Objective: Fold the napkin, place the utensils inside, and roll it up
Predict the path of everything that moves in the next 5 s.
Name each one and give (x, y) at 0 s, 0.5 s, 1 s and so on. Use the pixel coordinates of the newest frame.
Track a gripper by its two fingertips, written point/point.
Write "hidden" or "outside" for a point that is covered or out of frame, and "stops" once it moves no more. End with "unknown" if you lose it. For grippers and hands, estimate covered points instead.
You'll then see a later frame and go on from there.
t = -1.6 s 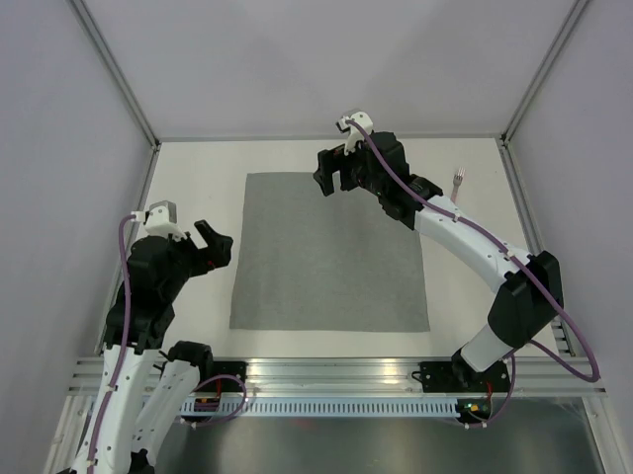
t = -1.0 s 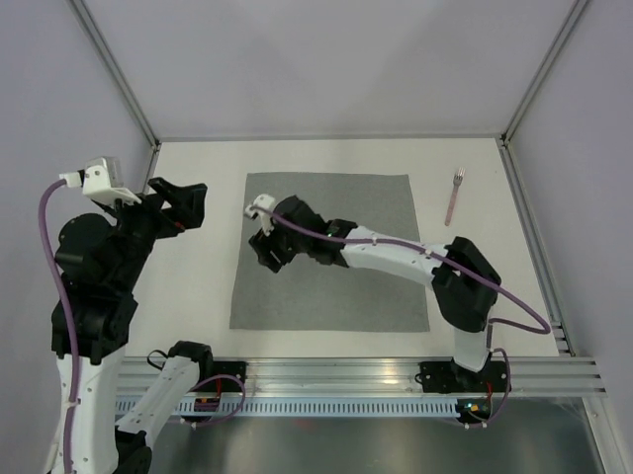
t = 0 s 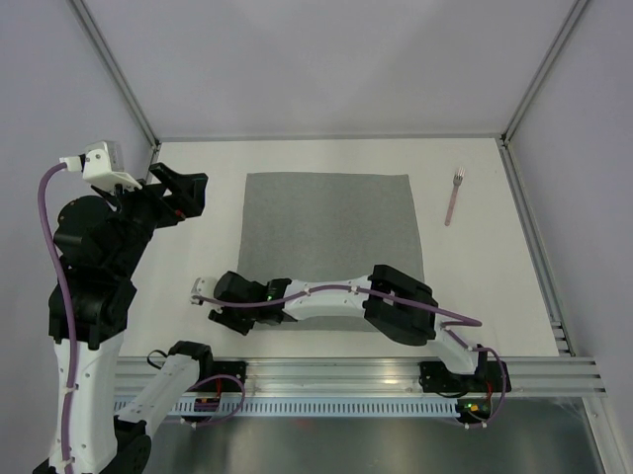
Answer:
grey cloth napkin: (329, 252) (329, 252) (327, 253) (322, 258) (323, 260) (331, 254) (341, 246) (347, 241) (350, 238) stops
robot's left gripper: (168, 182)/(204, 173) (169, 184)/(205, 175) (170, 186)/(207, 177) (168, 186)/(205, 177) (170, 185)/(207, 176) (179, 183)/(215, 175) (186, 189)/(221, 182) (191, 194)/(226, 187) stops
robot's right gripper: (230, 327)/(233, 318) (228, 330)/(231, 322) (227, 324)/(227, 324) (218, 329)/(218, 329) (224, 307)/(224, 307) (272, 243)/(272, 243) (324, 204)/(324, 204) (350, 185)/(350, 185) (369, 180)/(369, 180) (381, 177)/(381, 177) (385, 170)/(385, 170)

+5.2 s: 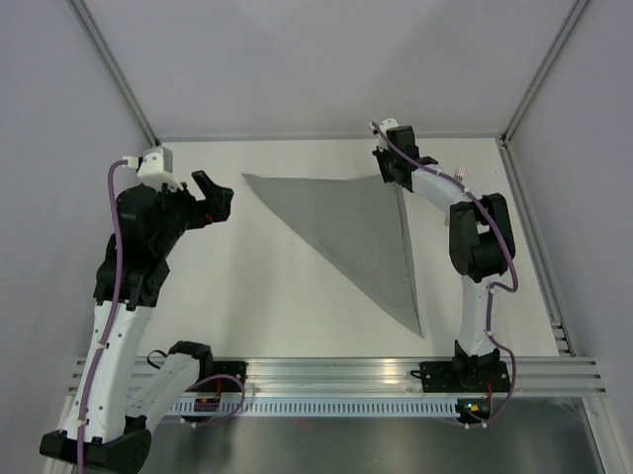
pink-handled fork: (454, 197) (454, 197) (454, 197) (454, 197) (454, 197) (454, 197) (454, 197) (454, 197) (465, 200) stops
robot's left gripper: (196, 196)/(230, 190) (197, 196)/(231, 190) (197, 197)/(231, 191) (197, 198)/(231, 191) (197, 198)/(231, 192) (198, 198)/(232, 192) (201, 197)/(234, 191) (230, 204)/(256, 195) (235, 203)/(260, 194) stops
robot's right gripper: (389, 170)/(389, 170) (394, 169)/(394, 169) (397, 168)/(397, 168) (398, 165)/(398, 165) (404, 165)/(404, 165) (406, 171)/(406, 171) (402, 173)/(416, 169) (430, 176)/(449, 175) (442, 195)/(456, 196) (449, 199)/(464, 202) (463, 198)/(479, 201)

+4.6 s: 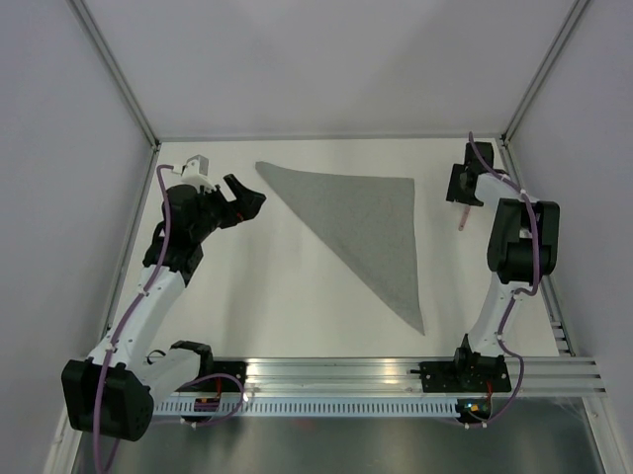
pink-handled fork: (469, 201) (468, 201) (467, 201) (452, 202) (388, 199) (349, 215) (333, 229) (330, 234) stops
robot's left gripper: (237, 204)/(263, 196) (239, 204)/(264, 197) (239, 205)/(264, 197) (240, 207)/(265, 198) (237, 193)/(262, 185) (230, 188)/(256, 179) stops
robot's right gripper: (454, 199)/(470, 202) (463, 200)/(477, 204) (468, 206)/(470, 206) (460, 205)/(460, 205) (397, 201)/(397, 201) (348, 222)/(348, 222) (331, 235)/(331, 235) stops

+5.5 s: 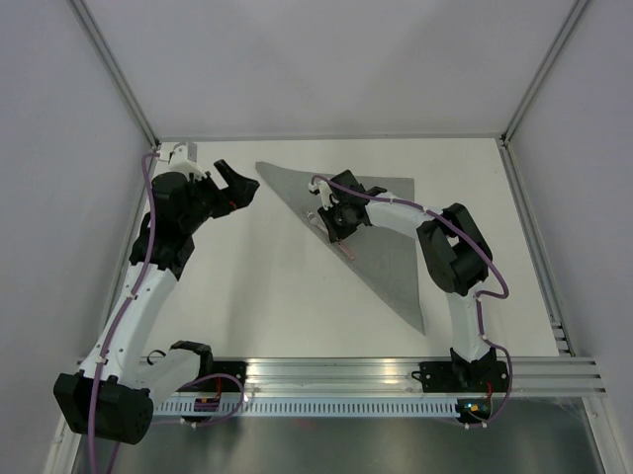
robot's left gripper: (230, 192)/(256, 182) (234, 184)/(260, 177) (322, 230)/(349, 252) (381, 294)/(392, 327) (411, 311)/(416, 340) (420, 325)/(422, 345) (421, 325)/(424, 341) (421, 321)/(424, 340) (424, 327)/(425, 335) (422, 327)/(422, 327) (407, 265)/(407, 265)
robot's right gripper: (332, 238)/(334, 237) (328, 227)/(339, 219) (411, 158)/(425, 157) (424, 157)/(437, 158) (425, 158)/(438, 159) stops

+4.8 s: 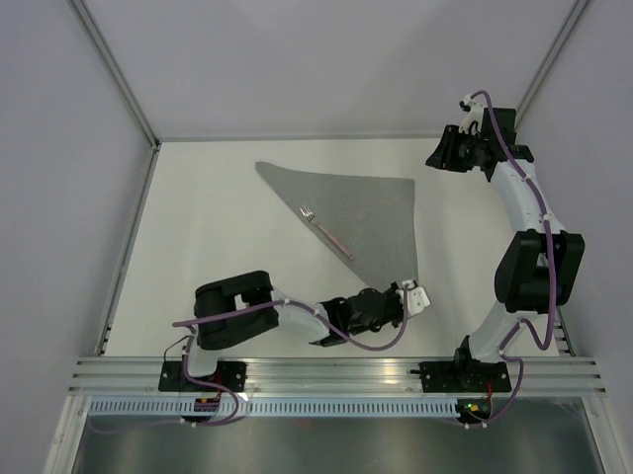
grey cloth napkin: (358, 228) (355, 220) (353, 215) (351, 212) stops
robot's left gripper: (423, 297)/(423, 297) (372, 239)/(372, 239) (327, 211)/(327, 211) (318, 204)/(318, 204) (315, 205)/(315, 205) (303, 203)/(313, 200) (256, 176)/(268, 168) (252, 171)/(262, 163) (255, 176)/(264, 168) (259, 172)/(263, 168) (261, 172)/(261, 172)

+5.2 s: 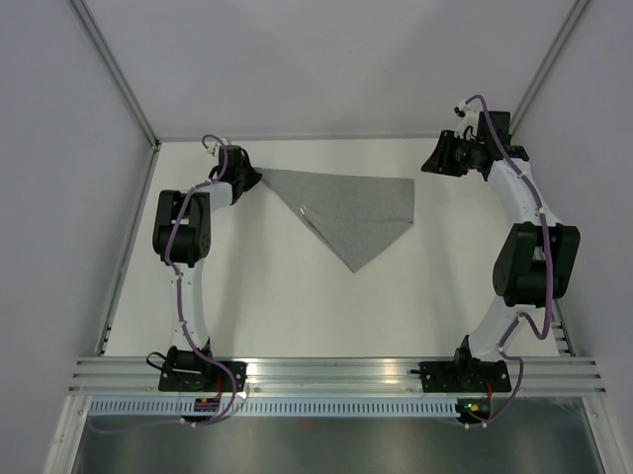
robot's left gripper: (260, 176)/(260, 176) (249, 184)/(249, 184) (248, 172)/(248, 172) (309, 175)/(309, 175) (343, 203)/(343, 203) (351, 227)/(351, 227) (351, 237)/(352, 239) (351, 230)/(354, 233) (326, 203)/(332, 206) (264, 180)/(275, 180) (232, 178)/(248, 175)
robot's right gripper: (423, 168)/(430, 169) (423, 168)/(430, 169) (421, 169)/(428, 170) (415, 170)/(422, 170) (412, 170)/(420, 171) (411, 170)/(418, 171) (411, 171)/(418, 171) (405, 172)/(412, 172) (390, 176)/(398, 175) (358, 182)/(366, 178) (322, 211)/(328, 206)

